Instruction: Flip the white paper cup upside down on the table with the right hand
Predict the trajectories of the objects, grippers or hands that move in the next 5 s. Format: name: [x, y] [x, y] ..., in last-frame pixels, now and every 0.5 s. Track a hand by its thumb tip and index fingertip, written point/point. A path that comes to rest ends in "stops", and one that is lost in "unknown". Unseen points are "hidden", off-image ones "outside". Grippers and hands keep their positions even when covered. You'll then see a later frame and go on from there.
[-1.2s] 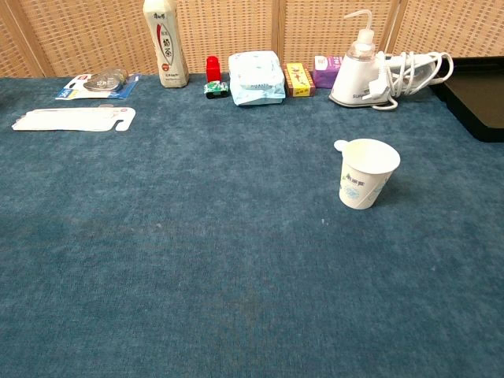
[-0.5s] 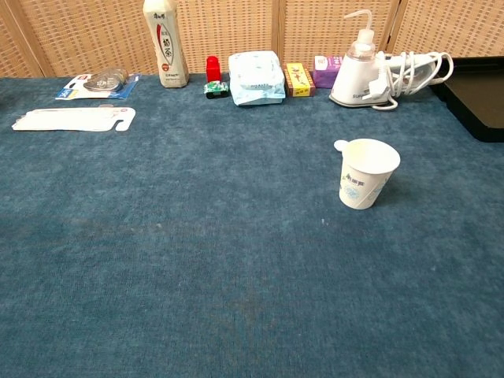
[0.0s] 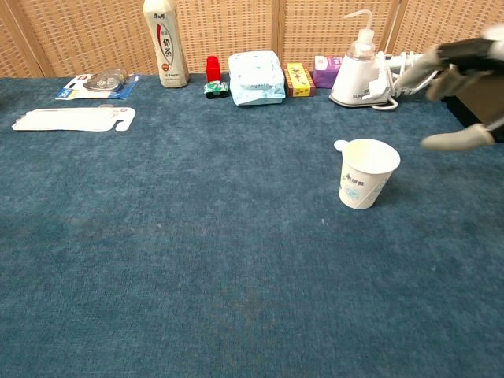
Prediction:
white paper cup: [366, 172] [366, 172] [366, 172] [368, 174] [358, 170] [340, 161] [342, 173] [358, 174] stops
five-fingered robot hand: [423, 143]/[398, 85] [370, 161]/[356, 114] [355, 173]/[346, 133] [353, 178]/[353, 141] [343, 167]/[349, 137] [329, 145]/[336, 125] [343, 158]/[345, 141] [365, 152]/[353, 114] [344, 187]/[324, 145] [339, 198]/[319, 158] [346, 199]/[329, 163]

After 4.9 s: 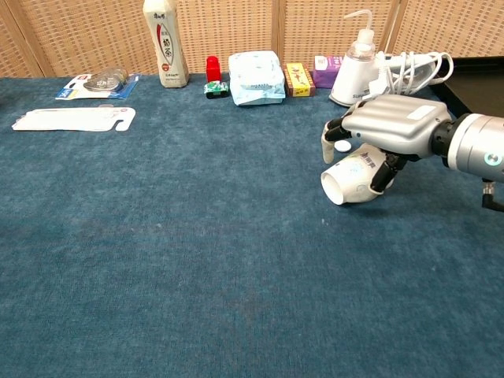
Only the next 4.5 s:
white paper cup: [358, 174] [354, 175] [344, 148] [330, 122] [333, 117] [339, 118] [347, 123] [355, 126] [350, 126] [350, 126]
five-fingered robot hand: [346, 198]/[328, 162] [346, 199]/[332, 169] [335, 161]/[326, 131] [317, 112]/[325, 93] [321, 104]/[332, 90] [326, 107]/[337, 92] [332, 110]/[341, 87] [351, 101]/[354, 66] [365, 91]/[363, 54] outside

